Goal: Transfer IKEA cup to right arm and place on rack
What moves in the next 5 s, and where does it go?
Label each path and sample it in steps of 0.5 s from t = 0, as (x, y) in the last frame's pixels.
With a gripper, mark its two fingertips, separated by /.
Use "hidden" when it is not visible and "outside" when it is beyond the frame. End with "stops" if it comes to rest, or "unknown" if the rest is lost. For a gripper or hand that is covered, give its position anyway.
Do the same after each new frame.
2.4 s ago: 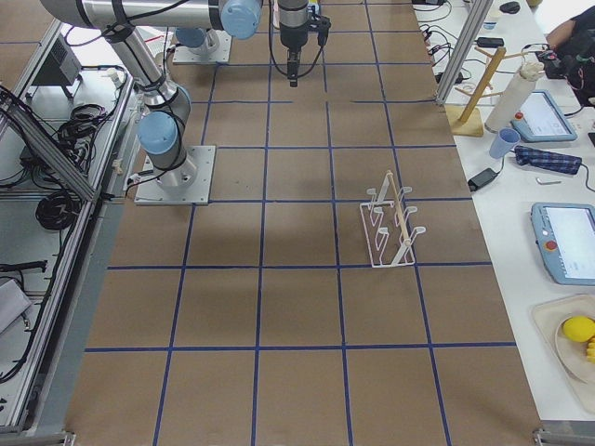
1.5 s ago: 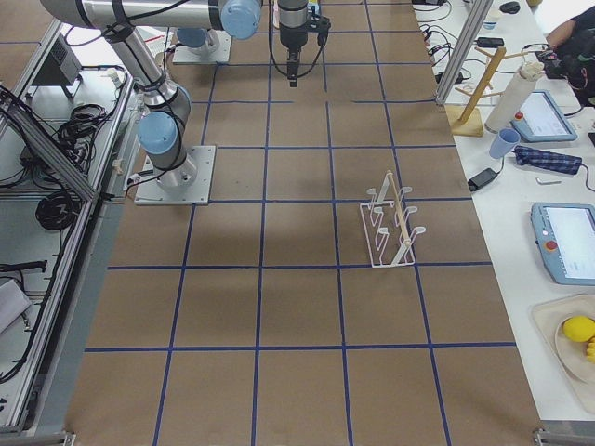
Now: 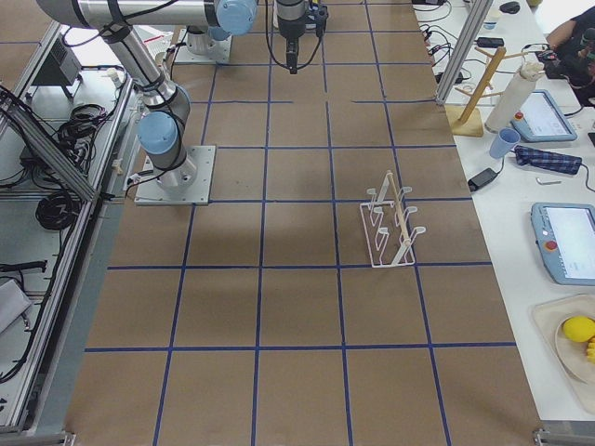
robot's left gripper: outside/(292, 1) outside/(288, 6) (291, 1)/(285, 7) (290, 4)/(285, 9) (286, 8)/(286, 8) (287, 0)/(287, 1) outside outside outside stops
robot's right gripper: (296, 51)/(293, 73) (298, 18)/(296, 45) outside/(303, 26) outside/(306, 7) outside/(306, 0) outside outside/(306, 0) outside/(307, 1) outside/(309, 4) outside/(311, 7) outside/(312, 10)

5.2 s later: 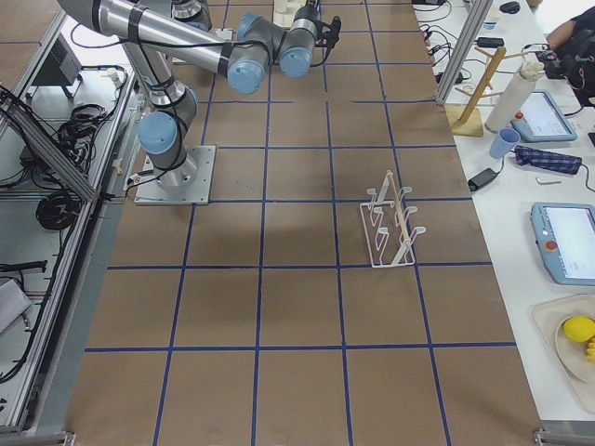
robot's left gripper: outside outside outside outside outside outside outside outside outside outside (314, 8)/outside
robot's right gripper: outside/(312, 11) outside/(307, 6) outside outside outside outside outside outside outside (319, 1)/(312, 23) (310, 28)/(306, 50)

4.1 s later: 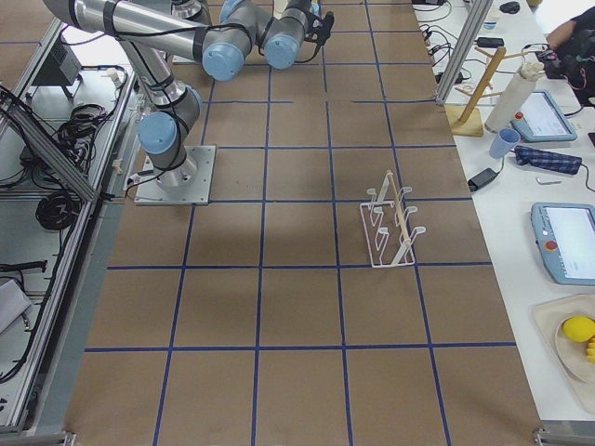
pale pink cup: hidden hidden (297, 56) (309, 80) (324, 112) (339, 140) (347, 156) (356, 173) (364, 187) stops
robot's left gripper: outside outside (314, 8)/(313, 2) outside outside outside stops
robot's right gripper: outside/(309, 0) (319, 4)/(312, 26) (309, 32)/(306, 54) (311, 66)/(314, 85) (323, 92)/(330, 108) (347, 126)/(354, 142) (357, 155)/(362, 171) (362, 166)/(367, 183) (369, 173)/(374, 190) (370, 174)/(374, 191) (369, 179)/(374, 196)

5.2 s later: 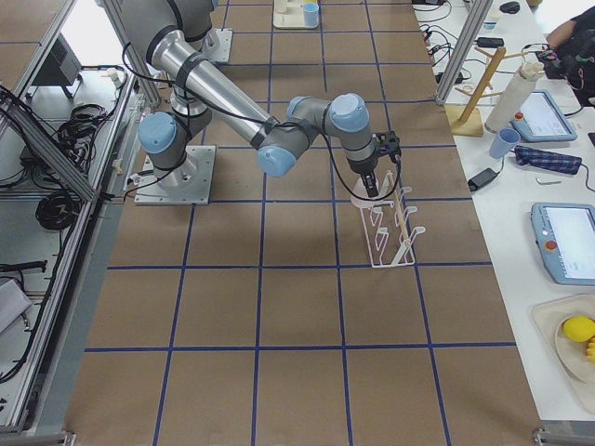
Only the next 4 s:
robot's right gripper: (369, 180)/(374, 197) (369, 182)/(373, 199) (368, 185)/(372, 202) (368, 187)/(371, 204) (368, 184)/(372, 205) (366, 175)/(369, 200) (342, 142)/(343, 166) (318, 96)/(315, 119) (305, 68)/(301, 87)

